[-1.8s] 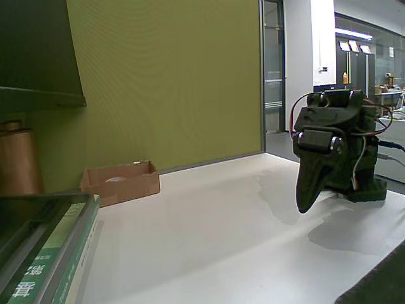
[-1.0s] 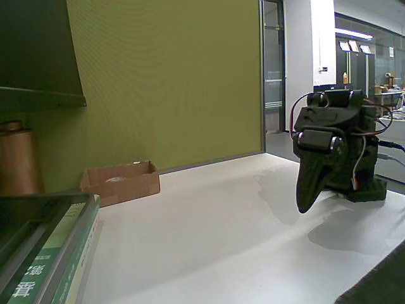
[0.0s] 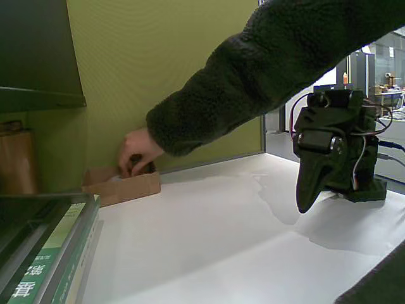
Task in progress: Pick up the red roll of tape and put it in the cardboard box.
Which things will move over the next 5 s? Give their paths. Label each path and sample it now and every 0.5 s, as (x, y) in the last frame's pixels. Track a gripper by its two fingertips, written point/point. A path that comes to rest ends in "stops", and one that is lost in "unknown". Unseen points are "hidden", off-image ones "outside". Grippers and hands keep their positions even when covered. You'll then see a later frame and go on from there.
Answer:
red roll of tape: (120, 183) (187, 228) (237, 262) stops
black robot gripper: (302, 212)/(304, 210) (302, 212)/(304, 210) (302, 212)/(304, 210) (302, 212)/(304, 210) (302, 212)/(304, 210) (272, 181)/(276, 185) (240, 150)/(247, 162) (215, 134)/(230, 152) (234, 179)/(252, 180) (244, 205)/(263, 196) (248, 230)/(269, 216)

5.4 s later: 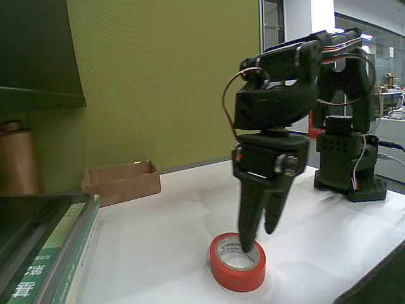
red roll of tape: (237, 262) (237, 262) (237, 262) (237, 262) (238, 258) (239, 253) (222, 237) (184, 209) (154, 186) (124, 163) (108, 145)
black robot gripper: (246, 251)/(269, 233) (235, 256)/(259, 236) (238, 256)/(260, 237) (241, 257)/(261, 237) (243, 252)/(259, 237) (246, 246)/(257, 237) (231, 232)/(240, 227) (195, 207)/(203, 205) (165, 186)/(172, 187) (135, 165)/(141, 169) (118, 148)/(123, 154)

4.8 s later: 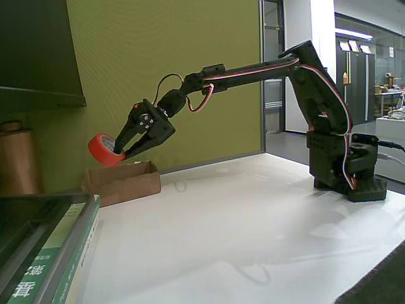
red roll of tape: (106, 149) (111, 142) (118, 152) (120, 163) (120, 162) (107, 183) (104, 188) stops
black robot gripper: (117, 152)/(122, 158) (120, 145)/(124, 151) (126, 155)/(130, 159) (128, 165)/(133, 168) (128, 164)/(133, 167) (122, 162)/(131, 166) (119, 141)/(124, 145) (126, 109)/(127, 113) (148, 79)/(149, 83) (188, 75)/(188, 80) (233, 112)/(233, 117)

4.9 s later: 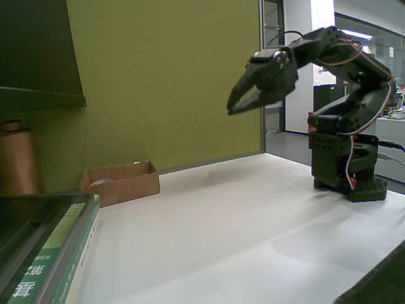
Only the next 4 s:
black robot gripper: (228, 108)/(228, 113) (258, 134)/(259, 138) (283, 176)/(285, 176) (294, 205)/(297, 204) (299, 209)/(301, 207) (304, 212)/(306, 211) stops

